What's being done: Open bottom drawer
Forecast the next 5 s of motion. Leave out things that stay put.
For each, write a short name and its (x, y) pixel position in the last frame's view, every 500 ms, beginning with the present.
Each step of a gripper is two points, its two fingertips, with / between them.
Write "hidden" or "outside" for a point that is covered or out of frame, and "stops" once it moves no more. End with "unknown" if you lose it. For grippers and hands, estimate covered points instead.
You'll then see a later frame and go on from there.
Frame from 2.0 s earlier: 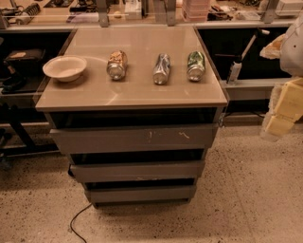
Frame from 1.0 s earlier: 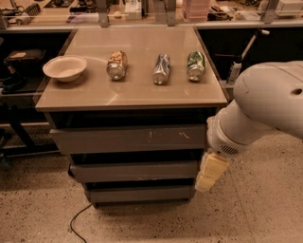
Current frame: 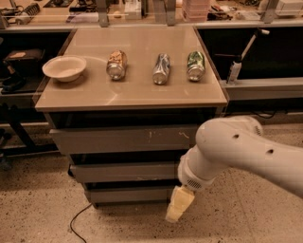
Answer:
robot gripper with yellow fingers: (170, 220)/(181, 159) (161, 225)/(173, 169) (151, 231)/(164, 179) (144, 235)/(159, 189) (144, 235)/(161, 194) (144, 234)/(162, 196) (144, 229)/(160, 193) (145, 223)/(159, 189) (147, 220)/(160, 188) (147, 218)/(160, 187) (150, 215)/(162, 187)

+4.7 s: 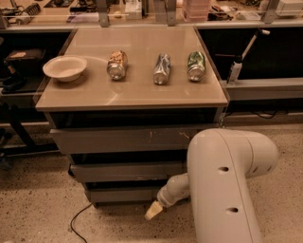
gray drawer: (141, 191) (141, 191) (141, 191) (141, 191) (141, 191) (141, 192) (140, 197) (141, 201) stops
robot gripper with yellow fingers: (147, 218)/(160, 187) (151, 215)/(163, 187) (152, 213)/(164, 186) (152, 210)/(163, 185) (151, 211)/(162, 186) (153, 213)/(163, 189) (156, 218)/(166, 196) (161, 222)/(172, 200) (167, 231)/(177, 208) (169, 237)/(179, 211) (161, 232)/(172, 206)

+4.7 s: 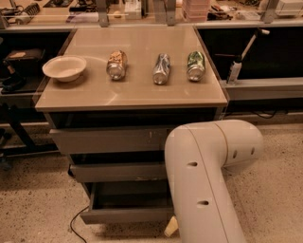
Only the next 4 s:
gray drawer: (141, 203) (141, 203) (141, 204) (141, 205) (141, 206) (141, 209) (141, 212) stops
robot gripper with yellow fingers: (167, 235)/(178, 208) (158, 230)/(169, 205) (158, 231)/(169, 206) (162, 236)/(172, 210) (166, 240)/(176, 214) (169, 241)/(178, 219) (172, 241)/(181, 224) (172, 241)/(181, 226) (168, 241)/(179, 222)

